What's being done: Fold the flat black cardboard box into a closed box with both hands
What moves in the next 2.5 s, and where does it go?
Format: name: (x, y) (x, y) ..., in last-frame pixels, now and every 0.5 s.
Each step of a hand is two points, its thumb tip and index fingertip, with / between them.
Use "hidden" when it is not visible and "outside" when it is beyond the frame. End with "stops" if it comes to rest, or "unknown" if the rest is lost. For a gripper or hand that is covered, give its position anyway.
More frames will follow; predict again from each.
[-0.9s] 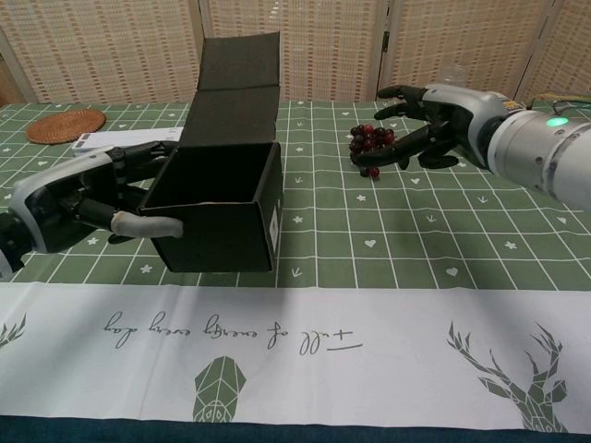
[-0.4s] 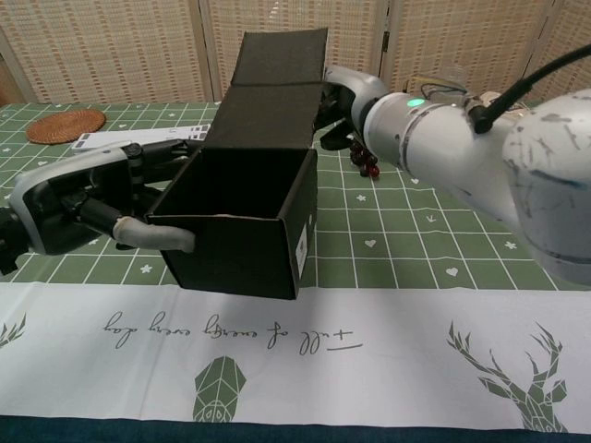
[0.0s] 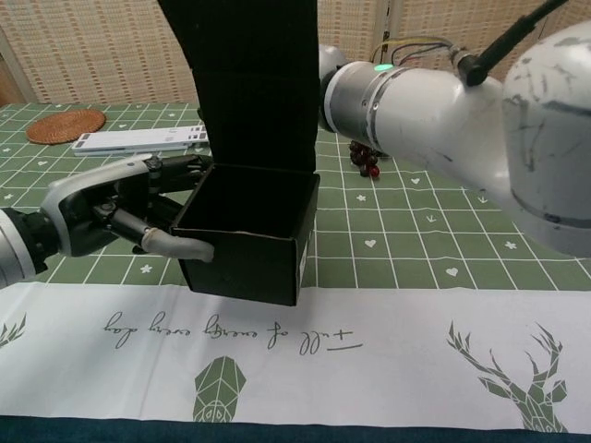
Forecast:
black cardboard box: (249, 175) (233, 214) (218, 222) (213, 227) (216, 223) (216, 220)
left robot hand: (211, 253)/(214, 162) (211, 243)/(189, 163) (183, 242)/(184, 166) (160, 257)/(155, 174) (88, 216)/(78, 132) (63, 197)/(52, 111)
right robot hand: (249, 115)/(245, 78) (206, 144)/(217, 121) (221, 197)/(223, 158) (226, 222)/(222, 172) (248, 228)/(228, 183) (251, 236)/(224, 191)

